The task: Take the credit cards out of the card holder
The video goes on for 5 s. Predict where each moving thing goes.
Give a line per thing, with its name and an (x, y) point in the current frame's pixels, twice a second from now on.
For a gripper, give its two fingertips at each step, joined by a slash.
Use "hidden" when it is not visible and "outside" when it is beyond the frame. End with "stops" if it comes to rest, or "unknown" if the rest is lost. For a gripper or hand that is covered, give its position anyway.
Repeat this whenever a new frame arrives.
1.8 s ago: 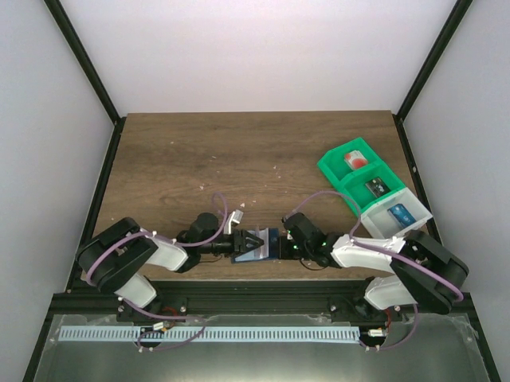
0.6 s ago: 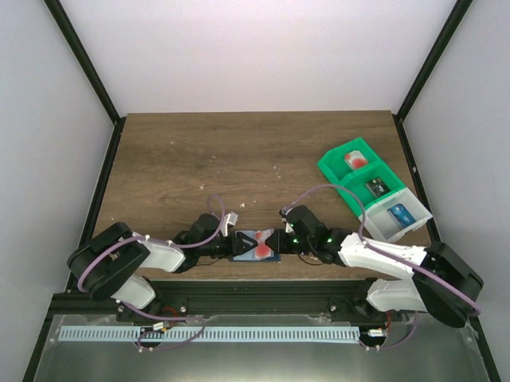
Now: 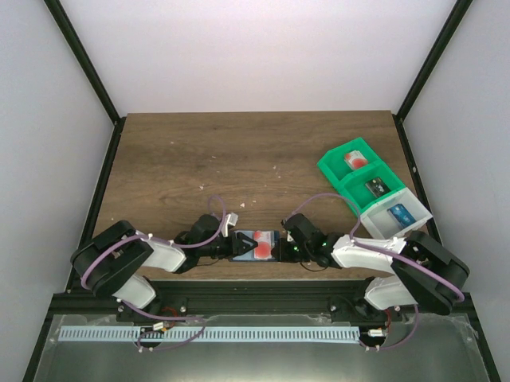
red and white card: (262, 245) (262, 245) (261, 245) (261, 245) (260, 245) (259, 244) (256, 244) (244, 228) (237, 220) (238, 220) (246, 235)
robot's left gripper: (251, 246)/(257, 243) (252, 246)/(257, 244) (251, 246)/(257, 244) (251, 246)/(256, 244) (252, 246)/(257, 244) (254, 246)/(254, 246) (251, 246)/(251, 246) (239, 237)/(239, 237) (232, 225)/(232, 225) (234, 226)/(234, 226) (237, 234)/(239, 235)
robot's right gripper: (272, 253)/(274, 253) (272, 253)/(273, 253) (272, 250)/(272, 250) (267, 247)/(267, 247) (268, 250)/(268, 250) (268, 250)/(268, 250) (268, 250)/(268, 250) (267, 250)/(268, 250) (250, 233)/(255, 234) (245, 234)/(245, 234) (257, 245)/(257, 245)

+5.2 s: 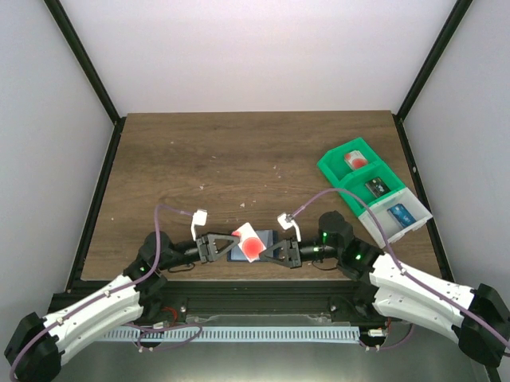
red and white card: (249, 242) (251, 242) (253, 231) (249, 221) (250, 221) (252, 220) (270, 190) (311, 148) (352, 158) stops
robot's left gripper: (238, 238)/(239, 240) (237, 236)/(237, 236) (238, 225)/(238, 225) (235, 218)/(235, 218) (234, 217)/(234, 217) (236, 218)/(236, 218) (233, 223)/(241, 220) (227, 221)/(243, 224) (221, 218)/(239, 224) stops
robot's right gripper: (260, 256)/(260, 256) (264, 258)/(265, 258) (265, 237)/(266, 239) (263, 229)/(264, 232) (261, 228)/(262, 232) (262, 228)/(262, 228) (276, 203)/(276, 203) (318, 155)/(318, 155) (356, 158)/(356, 158) (357, 159)/(357, 159) (362, 161)/(362, 161)

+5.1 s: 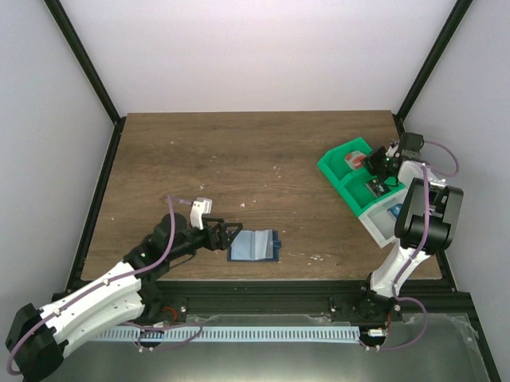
robot's left gripper: (223, 221)/(242, 226) (225, 221)/(244, 225) (226, 223)/(244, 227) (226, 223)/(244, 227) (227, 227)/(245, 229) (230, 230)/(248, 230) (233, 239)/(249, 234) (229, 240)/(243, 233) (229, 244)/(241, 235) (232, 244)/(244, 236) (233, 243)/(246, 235)
robot's right gripper: (363, 161)/(363, 161) (366, 159)/(367, 160) (367, 158)/(368, 160) (367, 155)/(370, 160) (368, 151)/(371, 159) (335, 162)/(341, 168) (278, 218)/(285, 221) (253, 243)/(260, 245) (246, 243)/(253, 244) (251, 249)/(253, 249) (251, 249)/(251, 249)

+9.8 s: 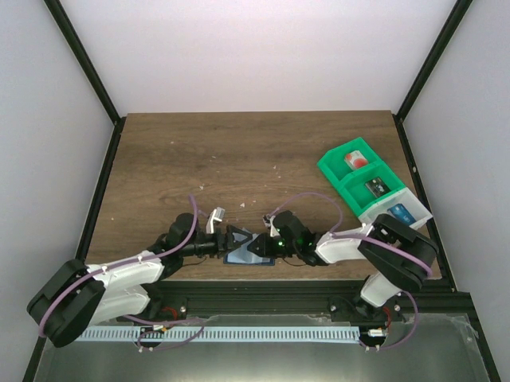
robot's left gripper: (241, 244)/(252, 236) (246, 245)/(256, 237) (249, 245)/(259, 237) (244, 245)/(257, 237) (230, 240)/(240, 234) (229, 249)/(237, 245) (230, 250)/(237, 247) (230, 251)/(237, 248) (232, 253)/(237, 250) (234, 254)/(237, 252) (230, 241)/(238, 237)
robot's right gripper: (248, 248)/(252, 248) (253, 244)/(260, 246) (253, 246)/(263, 247) (261, 248)/(271, 249) (263, 246)/(274, 247) (255, 244)/(266, 246) (253, 241)/(266, 243) (257, 241)/(271, 242) (250, 241)/(263, 242) (243, 245)/(255, 246) (250, 242)/(262, 243)

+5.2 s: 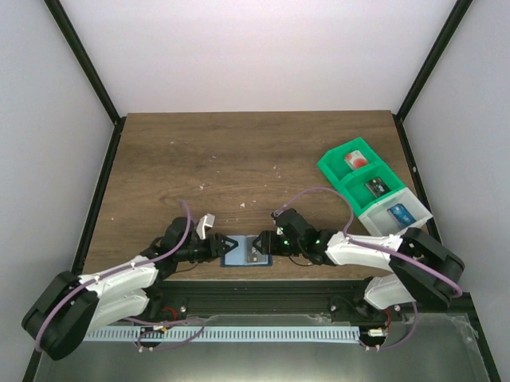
robot's right gripper: (253, 244)/(266, 245) (252, 244)/(264, 246) (251, 243)/(263, 244) (250, 243)/(261, 244) (249, 241)/(260, 242) (248, 244)/(260, 245) (253, 244)/(262, 245) (260, 244)/(260, 244) (252, 241)/(252, 241) (241, 238)/(241, 238) (235, 237)/(237, 238)

